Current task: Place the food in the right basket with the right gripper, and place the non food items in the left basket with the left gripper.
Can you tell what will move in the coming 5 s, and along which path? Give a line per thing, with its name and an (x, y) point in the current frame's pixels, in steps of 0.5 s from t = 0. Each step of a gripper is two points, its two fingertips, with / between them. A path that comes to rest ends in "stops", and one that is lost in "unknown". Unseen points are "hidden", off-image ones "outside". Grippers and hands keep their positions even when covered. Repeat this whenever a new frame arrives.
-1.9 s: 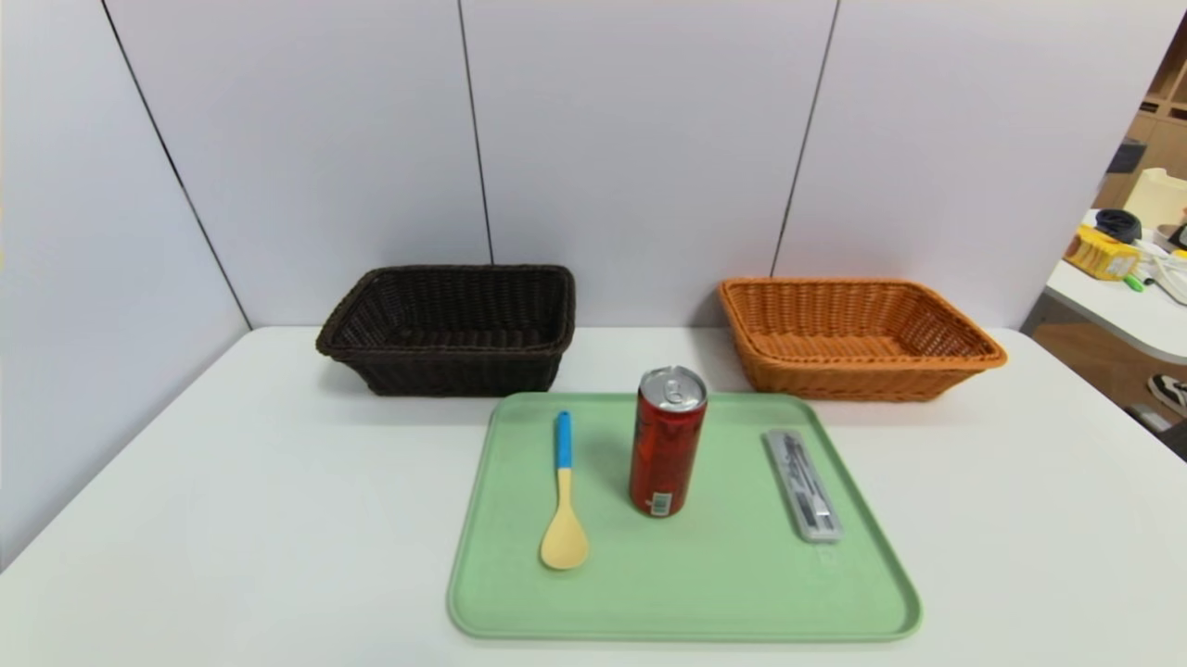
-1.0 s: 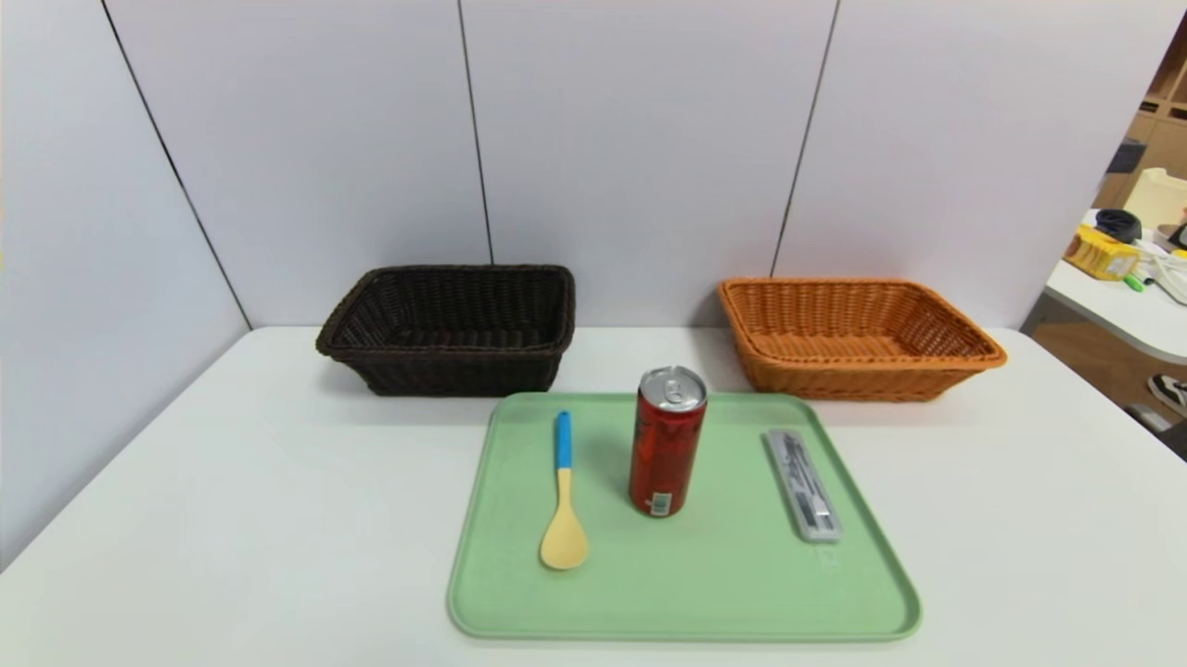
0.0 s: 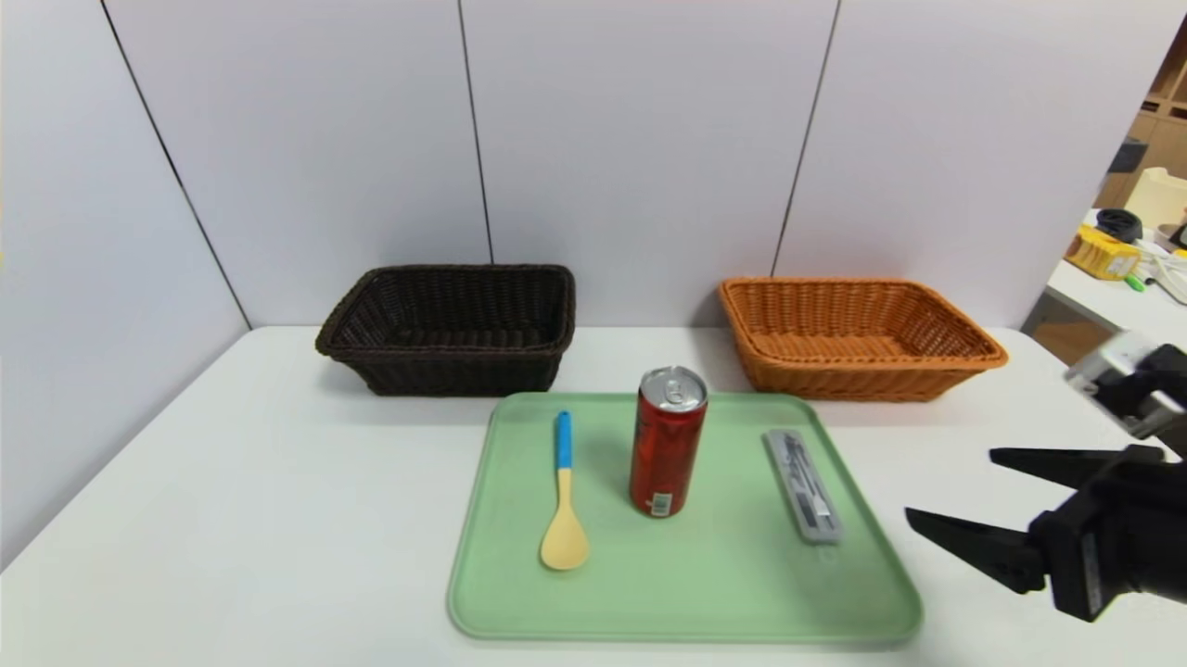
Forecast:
red soda can: (668, 441) (668, 441) (668, 441) (668, 441) (668, 441) (668, 441) (668, 440) (673, 436) (686, 409) (735, 319) (822, 240)
robot's right gripper: (925, 502)/(1010, 448) (757, 519)/(823, 442) (690, 486)/(757, 406) (655, 463)/(723, 391) (632, 449)/(700, 382) (619, 430)/(685, 373) (617, 418)/(684, 364) (633, 401)/(673, 368) (637, 392)/(675, 362) (687, 277)/(729, 256) (792, 187)/(834, 178)

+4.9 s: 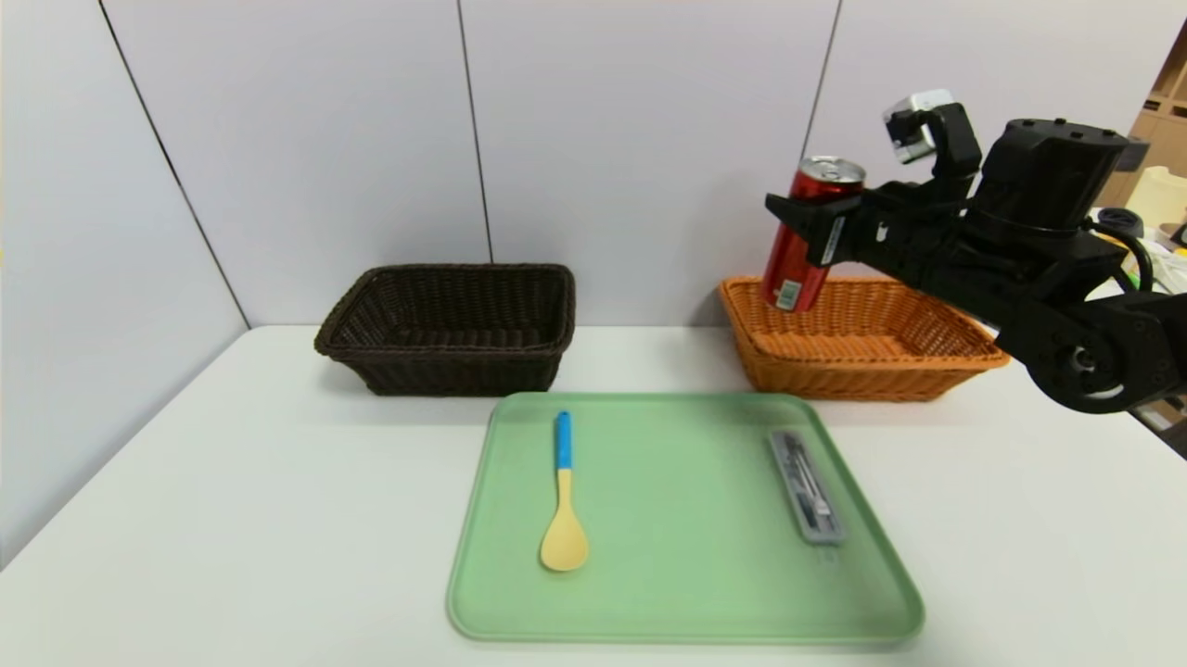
red soda can: (810, 233) (850, 257) (856, 277) (863, 297) (864, 311) stops
robot's right gripper: (771, 196)/(813, 185) (824, 217)/(864, 210) (842, 252)/(880, 247) (840, 258)/(878, 253) (832, 258)/(883, 252) (841, 242)/(905, 234) (894, 218)/(975, 208) (931, 251)/(1024, 233) (914, 372)/(994, 325) (921, 459)/(995, 411) (830, 454)/(918, 435)

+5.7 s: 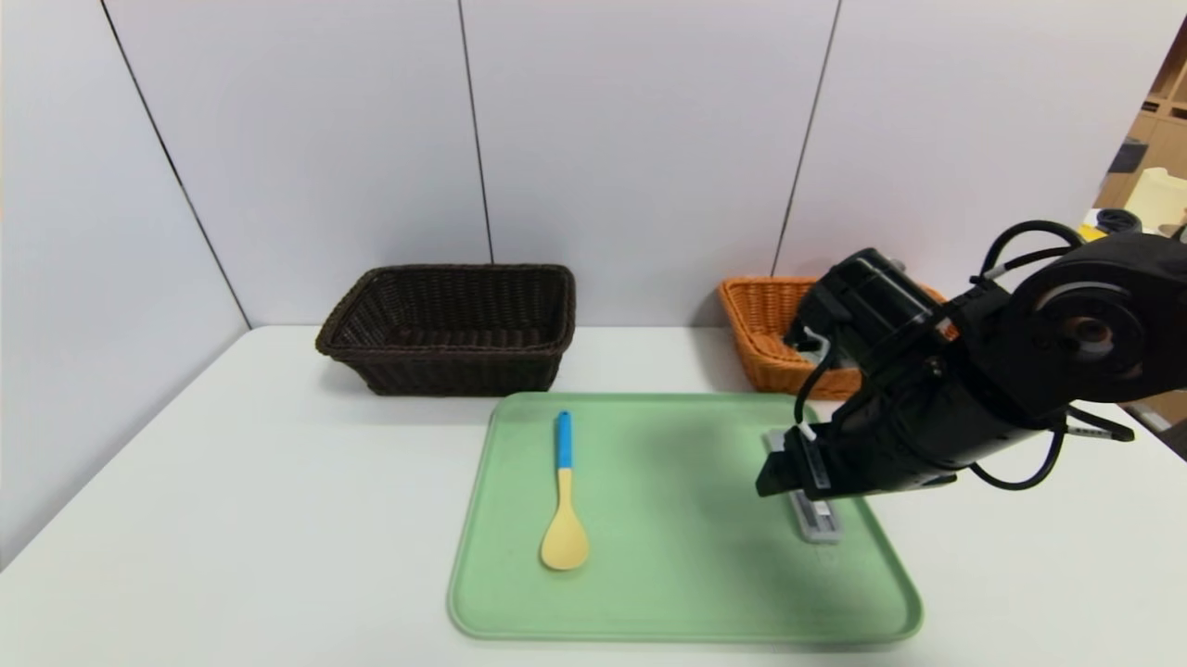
clear plastic compass case: (801, 484) (801, 484) (801, 484) (801, 484) (801, 484) (792, 487) (786, 471) (723, 372) (641, 293) (560, 237) (520, 242)
robot's right gripper: (762, 481)/(858, 466) (737, 472)/(829, 465) (746, 472)/(838, 467) (743, 469)/(834, 465) (745, 468)/(823, 465) (771, 470)/(797, 469) (768, 461)/(795, 460) (710, 352)/(736, 351) (614, 271)/(639, 269) (543, 222)/(569, 221) (509, 232)/(533, 229)

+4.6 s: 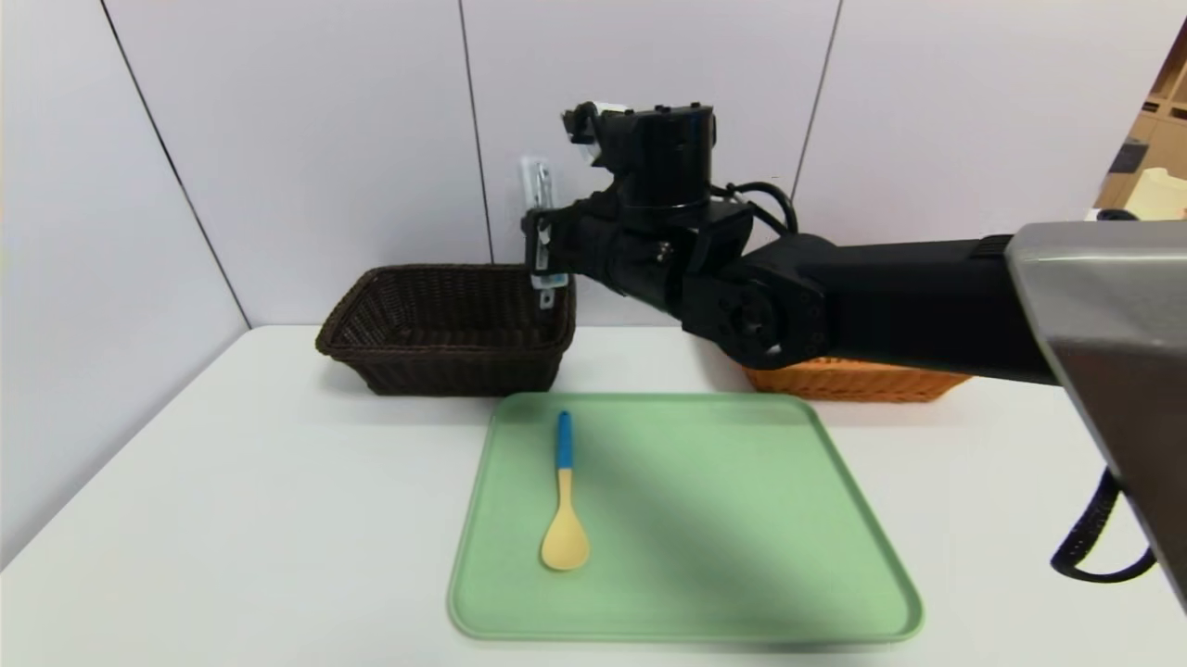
clear plastic compass case: (543, 226) (517, 250) (517, 290) (524, 328) stops
robot's right gripper: (532, 212)/(557, 211) (507, 243)/(531, 239) (503, 272)/(533, 265) (488, 275)/(547, 261) (513, 227)/(592, 216) (639, 195)/(736, 185) (932, 229)/(1041, 211) (1173, 452)/outside outside outside outside

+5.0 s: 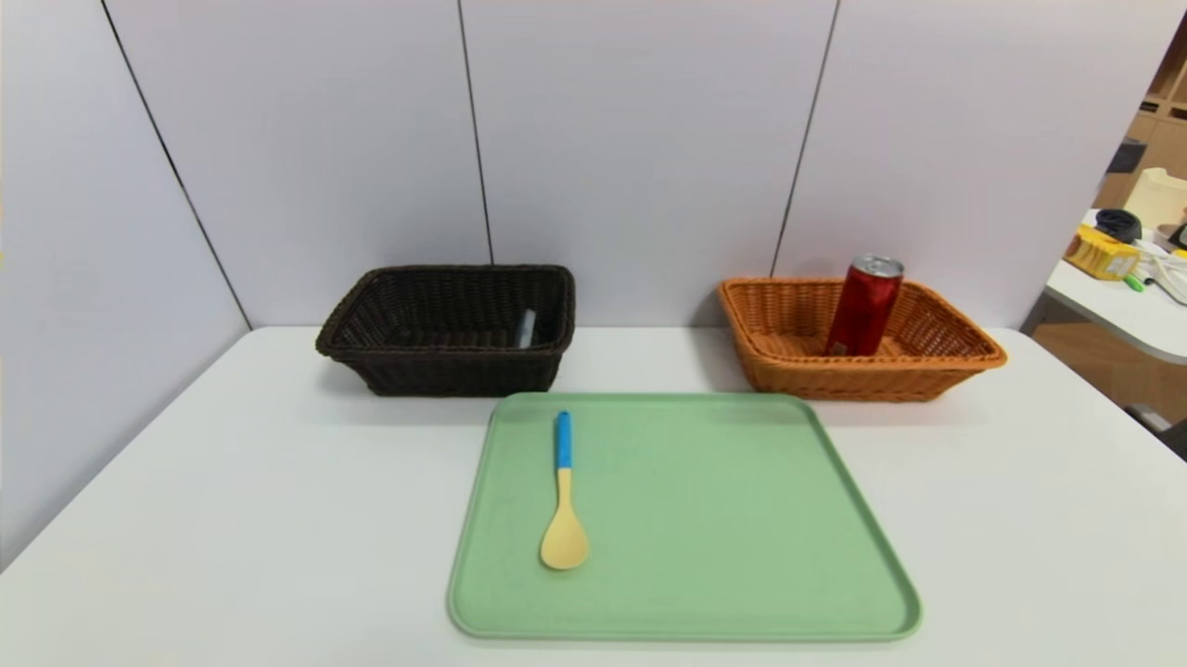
robot's left gripper: outside outside outside outside outside (160, 508)/(253, 585) (366, 432)/(442, 504) (456, 424)/(547, 469) (510, 412)/(602, 439) (521, 437)/(609, 453) (518, 441)/(604, 456)

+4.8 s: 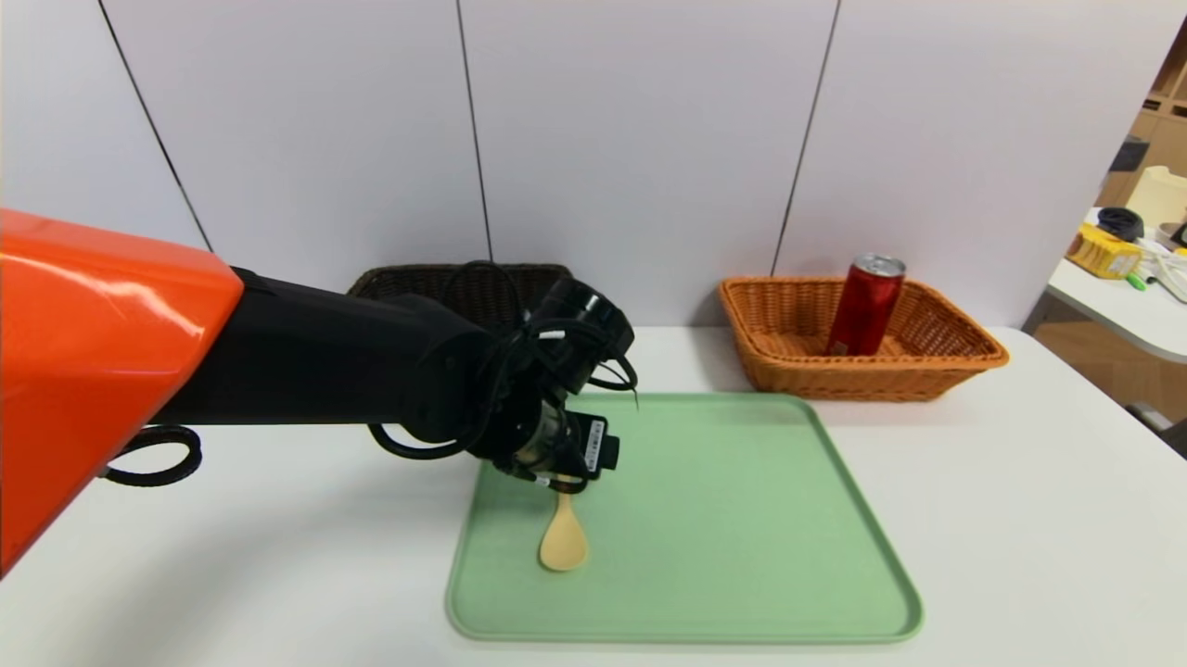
wooden spoon with blue handle: (564, 497) (564, 497) (564, 497) (564, 497) (564, 497) (563, 496) (548, 494) (536, 490) (516, 437) (487, 341) (479, 271)
robot's left gripper: (518, 438)/(605, 454) (516, 441)/(601, 455) (504, 453)/(589, 469) (504, 457)/(590, 471) (505, 460)/(590, 472) (504, 460)/(590, 471) (525, 462)/(571, 468) (544, 461)/(550, 462) (526, 419)/(532, 419) (482, 306)/(489, 305) (483, 250)/(488, 248)

